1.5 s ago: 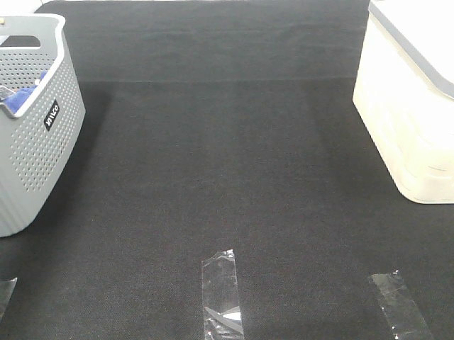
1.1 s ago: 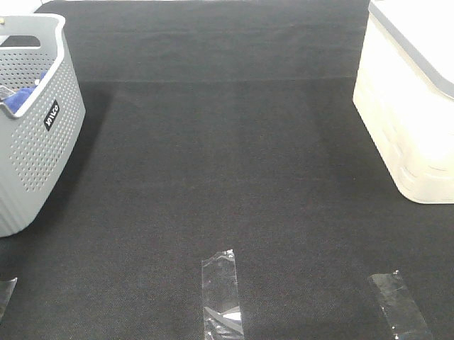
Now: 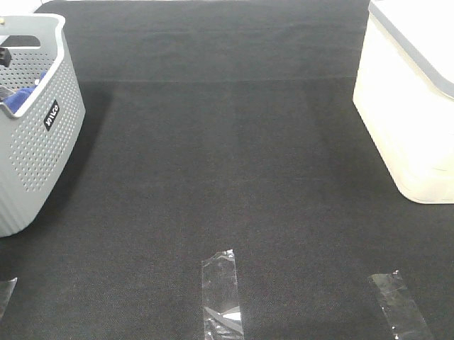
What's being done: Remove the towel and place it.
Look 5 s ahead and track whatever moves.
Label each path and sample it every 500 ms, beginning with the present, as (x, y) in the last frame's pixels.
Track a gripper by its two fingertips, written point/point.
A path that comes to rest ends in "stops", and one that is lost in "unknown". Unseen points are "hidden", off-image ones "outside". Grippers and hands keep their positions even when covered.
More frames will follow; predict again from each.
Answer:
grey towel: (4, 93) (4, 91) (3, 73) (2, 54) (3, 38) (17, 46) (70, 48) (128, 49) (140, 64) (144, 68) (146, 69)
right gripper: outside outside outside outside outside outside outside outside (369, 115)/(400, 92) (309, 127)/(341, 105) (261, 133)/(290, 113)

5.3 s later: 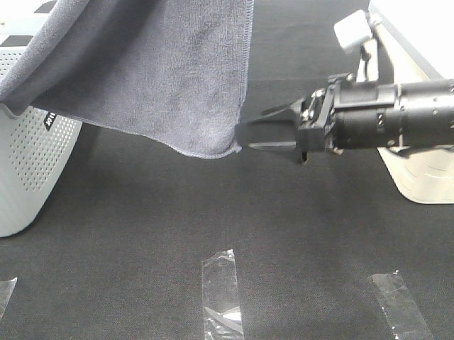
grey towel: (147, 69) (147, 68) (147, 67) (148, 68) (153, 78) (165, 87) (184, 93) (206, 86) (231, 71) (237, 65) (229, 64)
right gripper: (236, 135)/(261, 117) (225, 137)/(246, 120) (222, 131)/(240, 116) (223, 130)/(237, 118) (224, 141)/(232, 134) (256, 132)/(261, 130) (322, 102)/(327, 104) outside outside outside outside

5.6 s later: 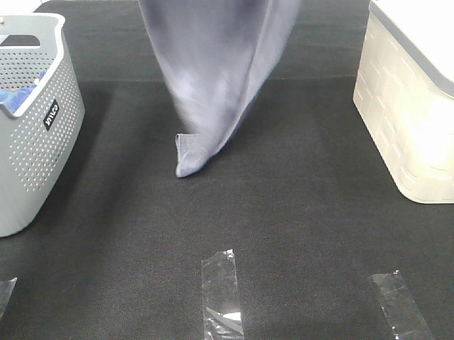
grey towel: (220, 64) (233, 45) (231, 64) (236, 81) (243, 97) (247, 120) (243, 176) (241, 227) (239, 252) (237, 249) (238, 247)
left gripper: outside outside outside outside outside (122, 124)/(128, 124) (90, 221)/(97, 220) (65, 274)/(74, 273) outside outside outside
right gripper: outside outside outside outside outside (370, 95)/(375, 98) (396, 168)/(402, 173) (426, 239)/(432, 246) (445, 290)/(449, 297) outside outside

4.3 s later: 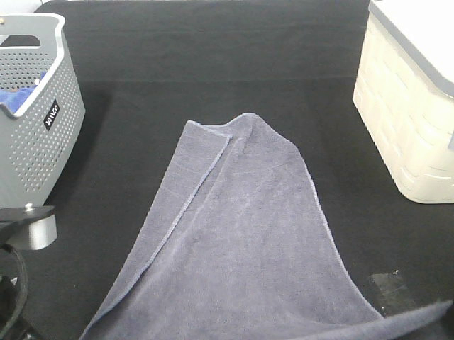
left gripper: outside outside outside outside outside outside outside (160, 306)/(181, 317) (164, 218)/(187, 224) (153, 141)/(174, 144) (177, 119)/(204, 122)
right gripper: (450, 319)/(453, 324) outside outside outside outside outside outside (372, 285)/(389, 288) (362, 206)/(385, 210) (339, 148)/(366, 154) (322, 159)/(350, 167)

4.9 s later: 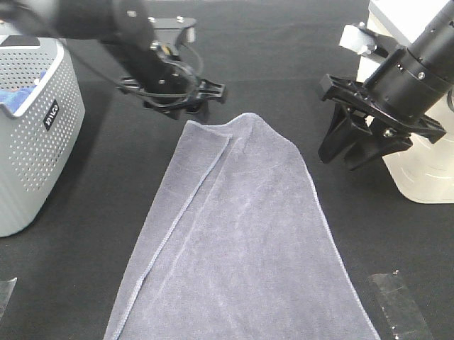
grey towel: (240, 245) (240, 245) (240, 245) (240, 245) (240, 245) (240, 245) (240, 244) (235, 240) (230, 236) (224, 232) (223, 232)
left gripper: (175, 118)/(201, 120) (194, 130)/(218, 132) (202, 139)/(223, 142) (203, 142)/(224, 146) (210, 142)/(230, 144) (216, 139)/(231, 141) (218, 132)/(222, 133) (192, 113)/(197, 114) (167, 94)/(171, 94) (145, 84)/(149, 84) (140, 87)/(145, 87)
right gripper: (322, 159)/(350, 167) (322, 159)/(350, 167) (322, 159)/(350, 167) (322, 159)/(350, 167) (322, 159)/(350, 167) (322, 159)/(350, 167) (320, 155)/(348, 163) (307, 124)/(333, 130) (294, 93)/(318, 98) (267, 89)/(291, 89) (267, 114)/(293, 112)

